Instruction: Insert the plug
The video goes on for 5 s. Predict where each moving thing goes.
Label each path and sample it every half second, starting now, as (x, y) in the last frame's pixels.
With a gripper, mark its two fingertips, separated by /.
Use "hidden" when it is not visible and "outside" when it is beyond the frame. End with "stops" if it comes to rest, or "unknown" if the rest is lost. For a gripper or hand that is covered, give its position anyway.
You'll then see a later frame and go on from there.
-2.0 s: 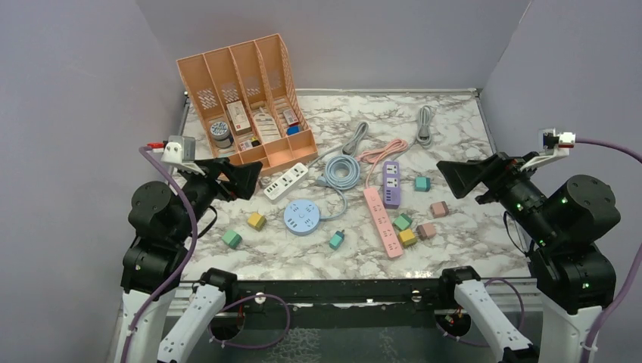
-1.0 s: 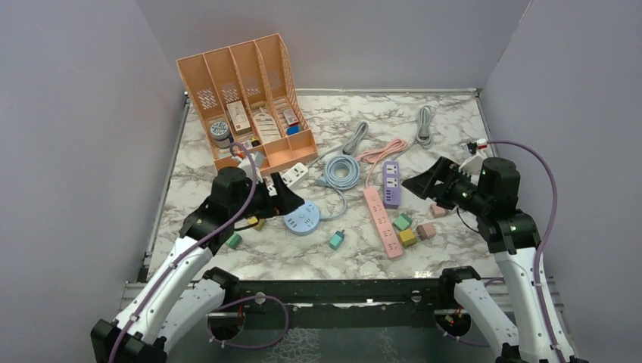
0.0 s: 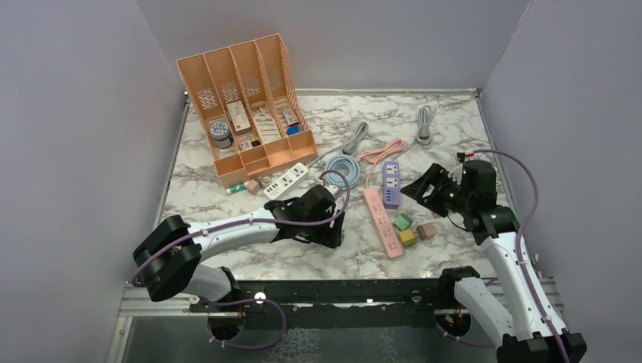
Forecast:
teal plug adapter: (336, 240) hidden (356, 181) (364, 159) (373, 150) (375, 148) (373, 157) (367, 172) (367, 170) (367, 160) (366, 157)
robot's left gripper: (322, 237)/(340, 243) (331, 238)/(341, 242) (340, 215)/(346, 217) (361, 163)/(365, 162) (376, 154)/(379, 152) (378, 152)/(381, 151) (354, 152)/(364, 148) (358, 177)/(363, 177) (361, 180)/(364, 180) (362, 160)/(364, 158) (356, 160)/(361, 154)
robot's right gripper: (403, 189)/(419, 200) (403, 193)/(419, 203) (392, 194)/(404, 202) (396, 170)/(395, 173) (396, 153)/(391, 159) (383, 156)/(381, 157) (375, 166)/(374, 166) (370, 184)/(370, 182) (368, 181)/(368, 181) (366, 158)/(365, 162) (363, 157)/(363, 159)

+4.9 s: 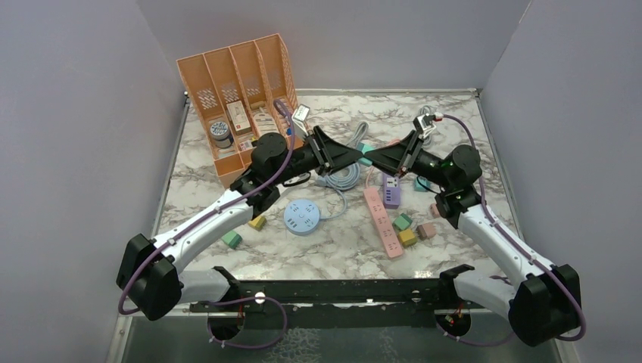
teal plug adapter: (366, 154) (364, 165) (377, 190) (384, 205) (383, 206) (381, 207) (378, 207) (377, 208) (372, 203) (364, 194) (361, 191)
pink power strip: (382, 222) (382, 222) (382, 222) (382, 222) (382, 222) (382, 222) (382, 222) (382, 222) (378, 218) (370, 212) (366, 210)
robot's left gripper: (359, 156)/(362, 153) (318, 177)/(336, 173) (294, 199)/(318, 200) (289, 209)/(313, 213) (286, 213)/(308, 217) (285, 211)/(307, 214) (281, 200)/(305, 204) (277, 198)/(302, 200) stops
robot's right gripper: (365, 155)/(364, 158) (364, 167)/(368, 168) (381, 194)/(387, 194) (383, 204)/(390, 203) (378, 206)/(385, 204) (377, 206)/(383, 203) (372, 206)/(379, 204) (371, 208)/(378, 207) (366, 200)/(373, 198) (349, 187)/(366, 187) (378, 178)/(398, 183)

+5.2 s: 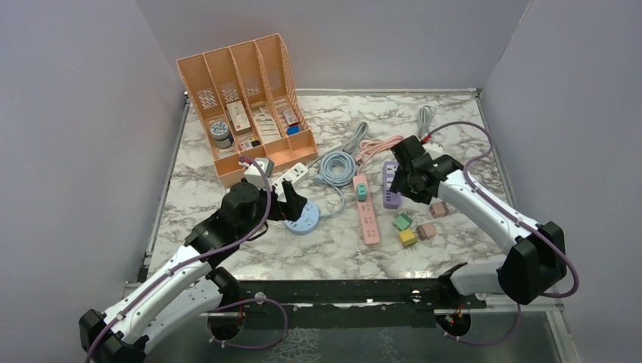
green plug adapter: (402, 222) (401, 222) (400, 222) (390, 206) (375, 179) (372, 176) (368, 169) (365, 170) (359, 174) (345, 180) hidden
robot's left gripper: (279, 194)/(306, 199) (283, 196)/(309, 202) (284, 197)/(309, 202) (295, 192)/(319, 198) (342, 192)/(362, 198) (356, 178)/(375, 182) (363, 172)/(374, 173) (366, 171)/(375, 172) (367, 173)/(373, 174) (336, 185)/(342, 187) (313, 210)/(319, 213)
robot's right gripper: (397, 191)/(416, 198) (396, 213)/(415, 222) (396, 217)/(409, 223) (389, 204)/(399, 212) (376, 170)/(381, 181) (373, 169)/(376, 181) (370, 163)/(373, 175) (368, 166)/(371, 178) (365, 164)/(371, 185) (379, 174)/(394, 189) (387, 182)/(409, 190)

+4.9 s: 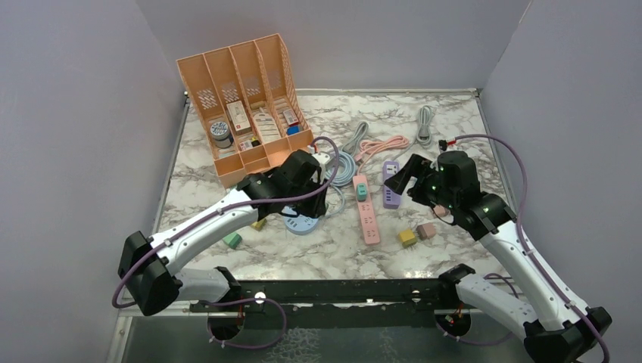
robot's left gripper: (318, 208)/(324, 211) (299, 203)/(304, 207) (295, 203)/(300, 207) (293, 201)/(298, 205) (293, 202)/(298, 206) (292, 201)/(297, 205) (291, 203)/(296, 207) (291, 205)/(296, 209) (291, 208)/(296, 212) (292, 204)/(300, 209) (301, 159)/(320, 168)
robot's right gripper: (387, 181)/(408, 190) (386, 185)/(408, 191) (387, 191)/(408, 197) (390, 198)/(411, 204) (391, 200)/(411, 205) (391, 201)/(411, 206) (391, 202)/(411, 207) (391, 202)/(411, 207) (391, 204)/(411, 209) (393, 202)/(413, 208) (399, 203)/(421, 209)

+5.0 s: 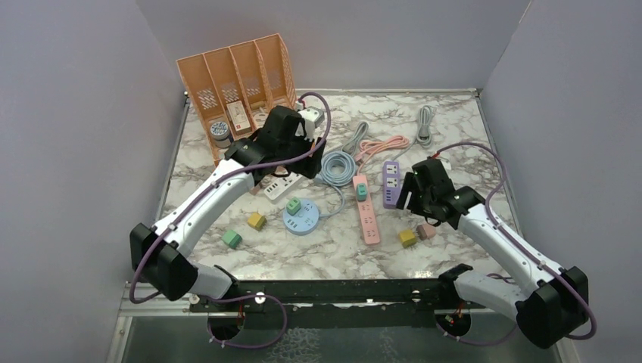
yellow plug adapter: (407, 238) (407, 238) (406, 237) (398, 235) (397, 233) (387, 221) (374, 206) (365, 193) (361, 190) (340, 185) hidden
robot's left gripper: (301, 159)/(320, 168) (319, 175)/(337, 179) (328, 176)/(345, 181) (328, 175)/(345, 182) (327, 175)/(344, 181) (342, 182)/(358, 184) (357, 185)/(372, 183) (365, 191)/(371, 190) (361, 191)/(367, 191) (327, 189)/(334, 192) (308, 201)/(314, 205)
robot's right gripper: (399, 203)/(421, 209) (396, 215)/(420, 224) (393, 231)/(417, 241) (390, 232)/(407, 239) (391, 232)/(403, 236) (378, 202)/(389, 201) (360, 200)/(367, 190) (359, 198)/(365, 187) (357, 201)/(371, 182) (369, 187)/(387, 184) (389, 184)/(410, 189)

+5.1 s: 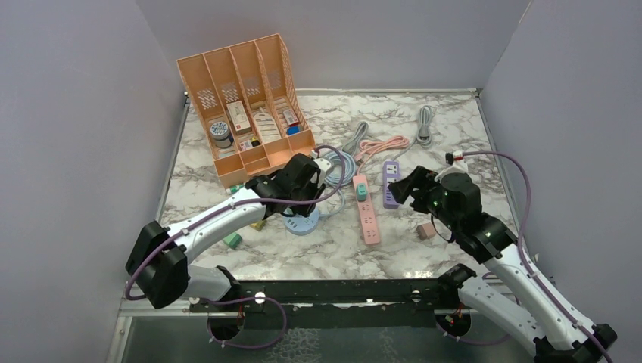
round blue power strip: (301, 217) (301, 217) (302, 217) (304, 221) (307, 227) hidden (307, 228) (306, 228) (306, 228) (308, 228) (313, 226)
robot's left gripper: (307, 203)/(313, 208) (305, 212)/(312, 216) (307, 212)/(313, 217) (309, 214)/(316, 218) (310, 223)/(317, 226) (312, 222)/(319, 225) (302, 210)/(323, 216) (309, 222)/(322, 226) (313, 226)/(319, 228) (315, 228)/(321, 230) (312, 222)/(326, 226)

